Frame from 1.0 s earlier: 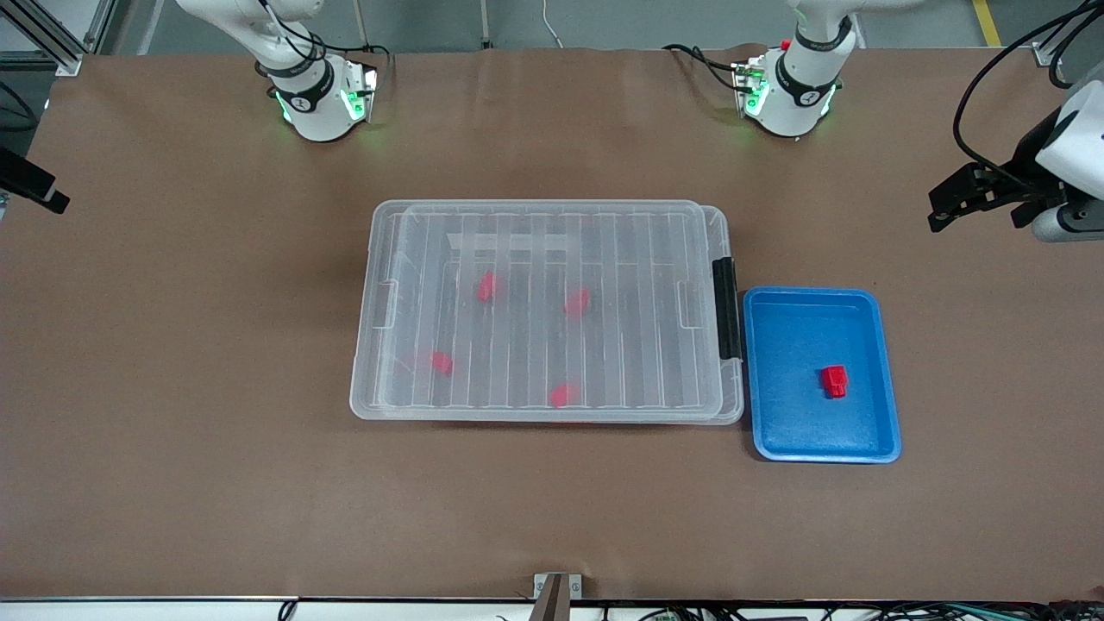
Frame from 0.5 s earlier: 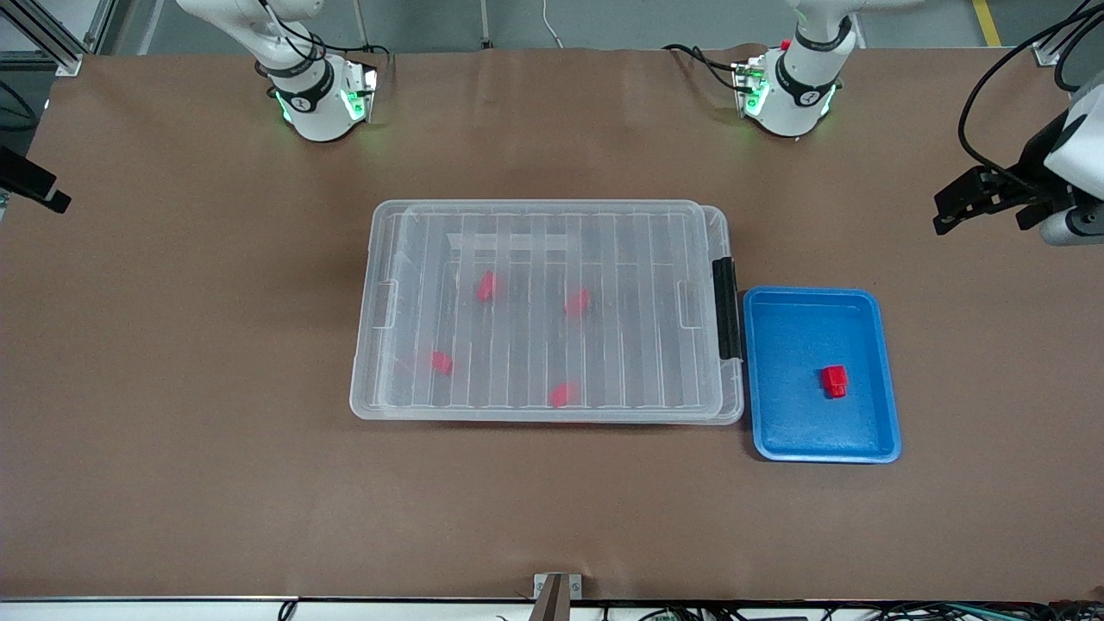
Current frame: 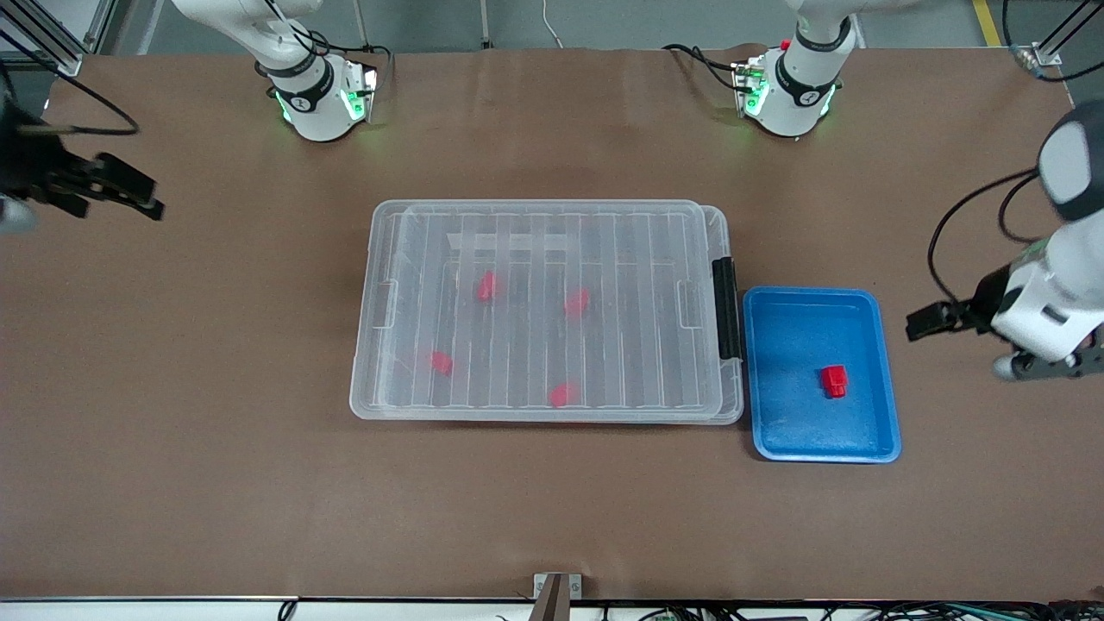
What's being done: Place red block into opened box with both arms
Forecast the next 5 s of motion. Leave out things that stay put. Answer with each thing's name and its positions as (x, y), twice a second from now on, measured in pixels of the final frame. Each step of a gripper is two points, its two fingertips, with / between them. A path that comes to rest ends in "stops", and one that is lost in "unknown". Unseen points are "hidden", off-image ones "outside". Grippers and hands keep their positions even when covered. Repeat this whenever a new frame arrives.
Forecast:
clear plastic box lid: (538, 310) (538, 310) (538, 310) (538, 310) (523, 310) (494, 309) (464, 309) (443, 309) stops
robot's left gripper: (912, 334)/(974, 327) (847, 382)/(896, 375) (820, 384)/(860, 378) (825, 383)/(841, 381) (851, 383)/(870, 381) (814, 336)/(836, 333) (721, 304)/(741, 301) (658, 298)/(678, 296) (650, 307)/(668, 306) (648, 312)/(665, 311) (641, 314)/(658, 313)
robot's right gripper: (88, 211)/(158, 214) (277, 301)/(336, 297) (324, 316)/(377, 313) (333, 317)/(384, 313) (314, 319)/(366, 316) (262, 316)/(316, 314) (218, 316)/(272, 311) (191, 315)/(247, 309) (135, 289)/(197, 293) (41, 209)/(105, 225) (31, 207)/(94, 224)

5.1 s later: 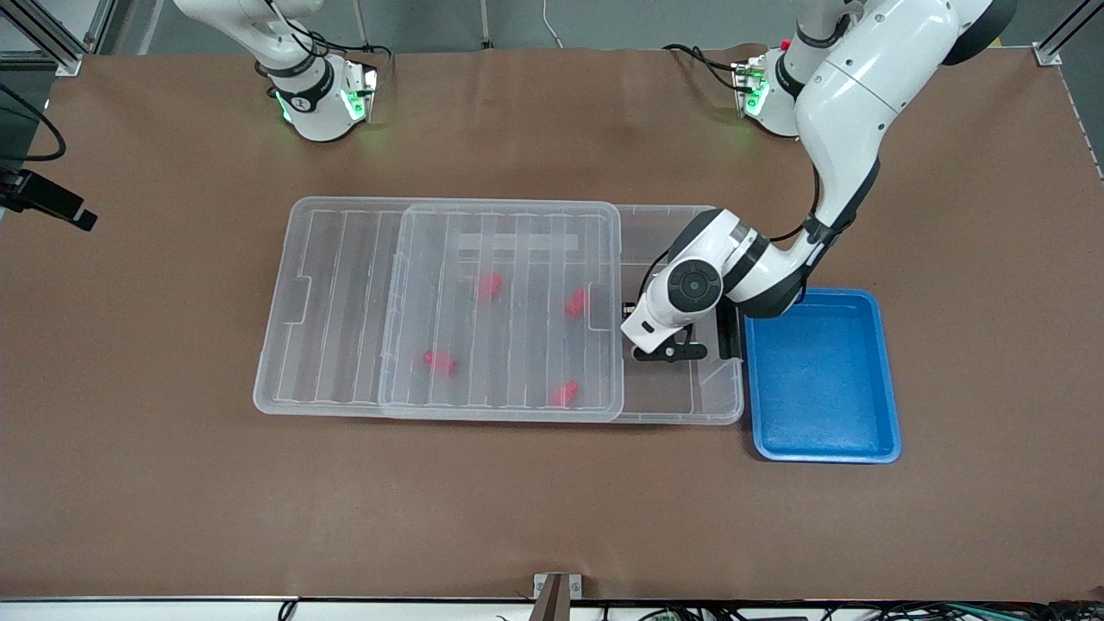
clear plastic box lid: (443, 309) (443, 309) (443, 309) (443, 309) (443, 309) (448, 309) (458, 309) (499, 309) (533, 310) stops
robot's left gripper: (641, 314)/(658, 313) (630, 317)/(674, 316) (640, 318)/(687, 316) (654, 319)/(705, 316) (743, 310)/(807, 299) (844, 292)/(916, 280) (902, 249)/(978, 245) (910, 193)/(985, 190) (933, 190)/(1009, 190) (939, 192)/(1015, 191) (944, 198)/(1021, 197)
robot's right gripper: (28, 206)/(91, 224) (6, 194)/(73, 211) (5, 194)/(74, 208) (81, 255)/(132, 257) (205, 293)/(209, 292) (253, 299)/(254, 299) (285, 300)/(286, 300) (329, 301)/(329, 301) (357, 304)/(358, 304) (334, 299)/(343, 298) (147, 251)/(200, 257)

